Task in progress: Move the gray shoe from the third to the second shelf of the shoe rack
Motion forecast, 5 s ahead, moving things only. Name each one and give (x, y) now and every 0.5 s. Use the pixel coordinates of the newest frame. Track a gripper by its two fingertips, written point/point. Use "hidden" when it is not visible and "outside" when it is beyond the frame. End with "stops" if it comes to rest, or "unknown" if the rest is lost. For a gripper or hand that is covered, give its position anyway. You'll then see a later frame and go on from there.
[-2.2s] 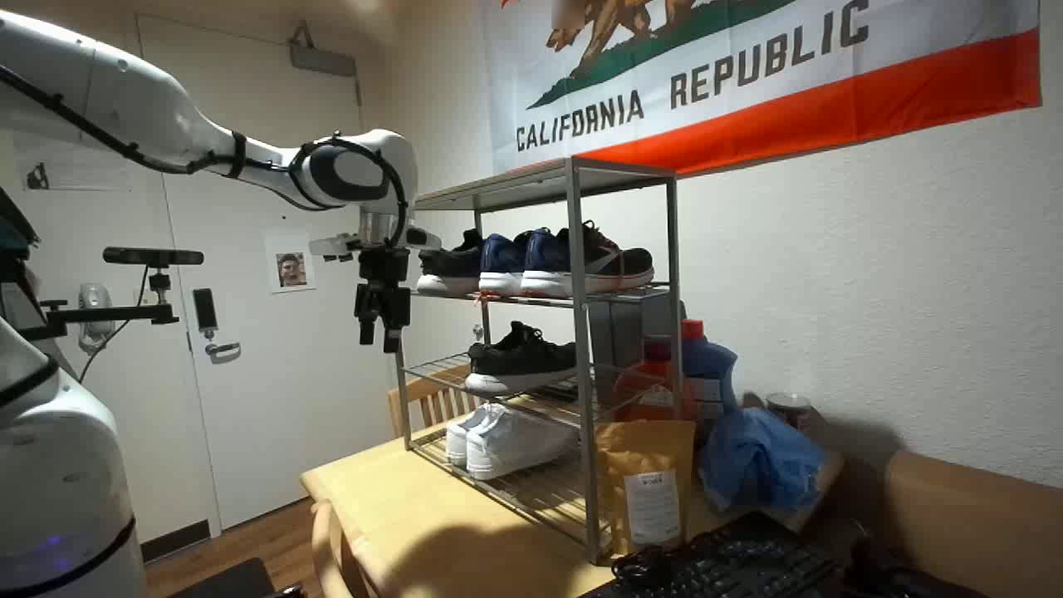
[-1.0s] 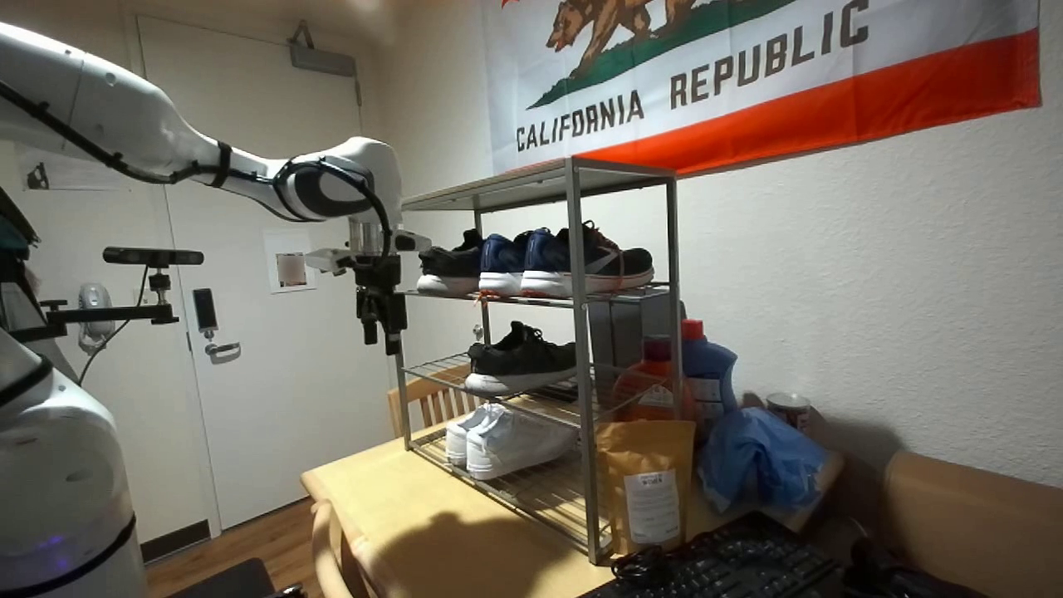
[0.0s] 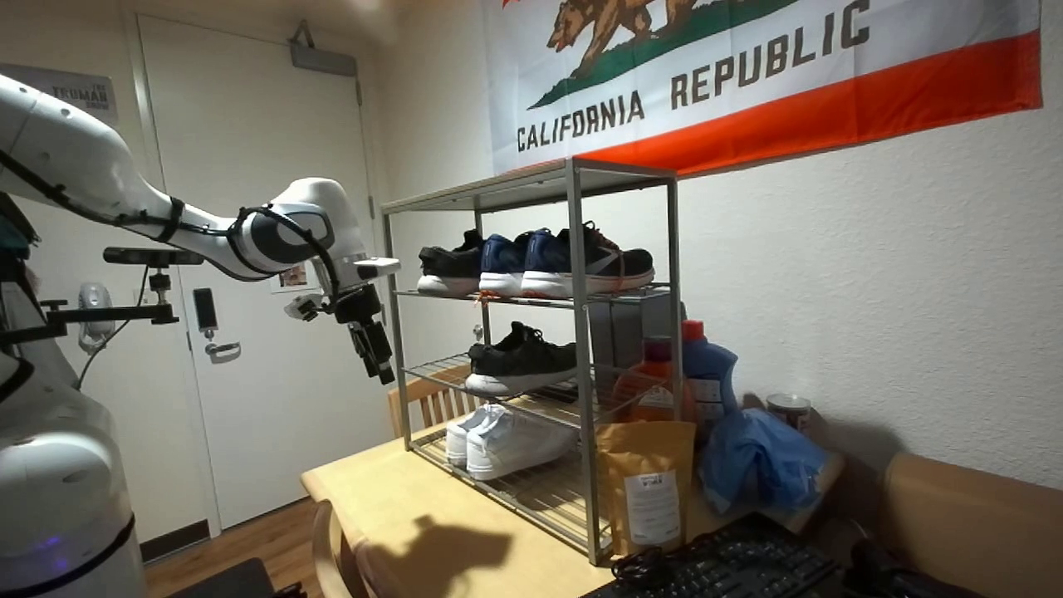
gripper: (389, 381)/(376, 374) (382, 383)/(374, 363) (365, 360)/(359, 337) (355, 335)/(351, 311) (352, 314)/(351, 287) (357, 300)/(358, 269) (360, 297)/(365, 261) (357, 289)/(369, 248) (363, 285)/(376, 244) (401, 253)/(421, 214) (419, 267)/(441, 237)

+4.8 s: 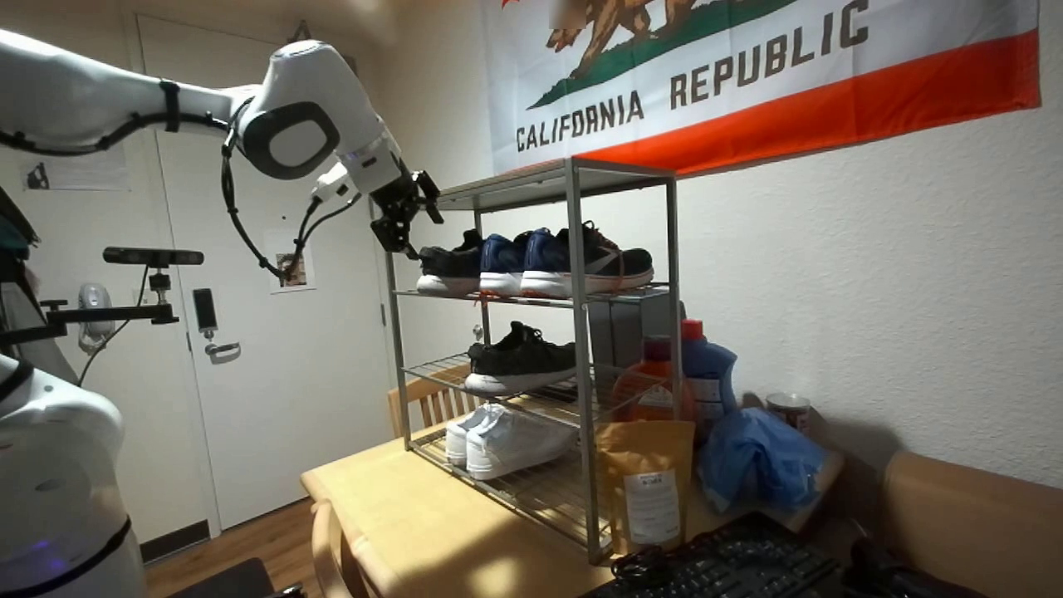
dark gray sneaker with white sole: (462, 267) (462, 267) (462, 267) (460, 269) (454, 269) (443, 274) (432, 280) (416, 287) (393, 298) (375, 304) (370, 310)
gripper: (417, 258)/(438, 224) (415, 276)/(438, 249) (424, 269)/(436, 256) (425, 266)/(431, 260) (419, 263)/(426, 257) (401, 269)/(408, 262) (382, 284)/(390, 278) (357, 290)/(366, 284) (321, 304)/(330, 298) (303, 308)/(313, 302) (300, 314)/(310, 307)

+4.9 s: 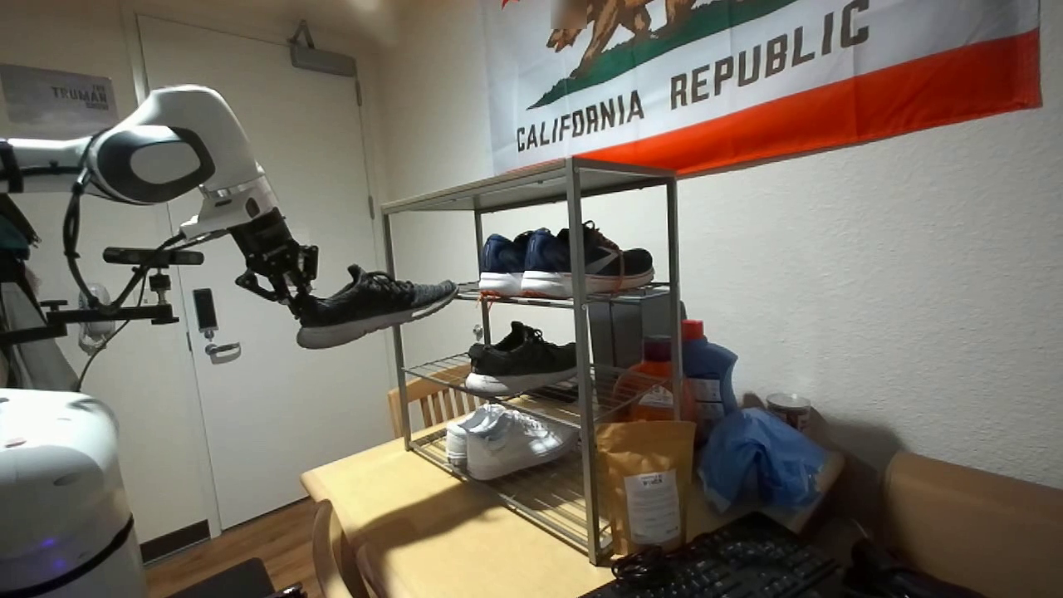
dark gray sneaker with white sole: (370, 309) (370, 312) (367, 315) (352, 343) (365, 340) (393, 345) (402, 356) (411, 348) (426, 351) (441, 349) (454, 337)
gripper: (301, 312)/(311, 306) (300, 317)/(310, 310) (297, 320)/(308, 313) (298, 324)/(308, 318) (310, 317)/(321, 310) (343, 327)/(352, 320) (354, 345)/(362, 338) (362, 334)/(370, 327) (382, 333)/(388, 325) (401, 341)/(407, 333) (411, 331)/(416, 323)

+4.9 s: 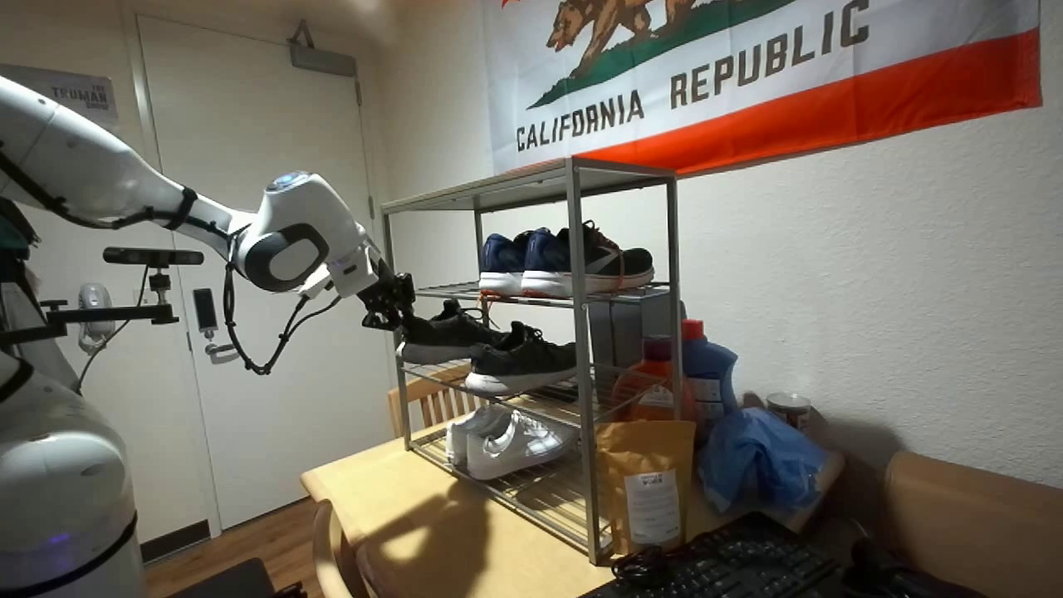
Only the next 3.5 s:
dark gray sneaker with white sole: (452, 337) (465, 336) (472, 343) (475, 348) (477, 352) (478, 355) stops
gripper: (410, 331)/(415, 323) (428, 329)/(432, 321) (441, 339)/(445, 330) (443, 344)/(447, 335) (445, 346)/(449, 338) (446, 351)/(450, 342) (440, 351)/(453, 324) (423, 347)/(441, 312)

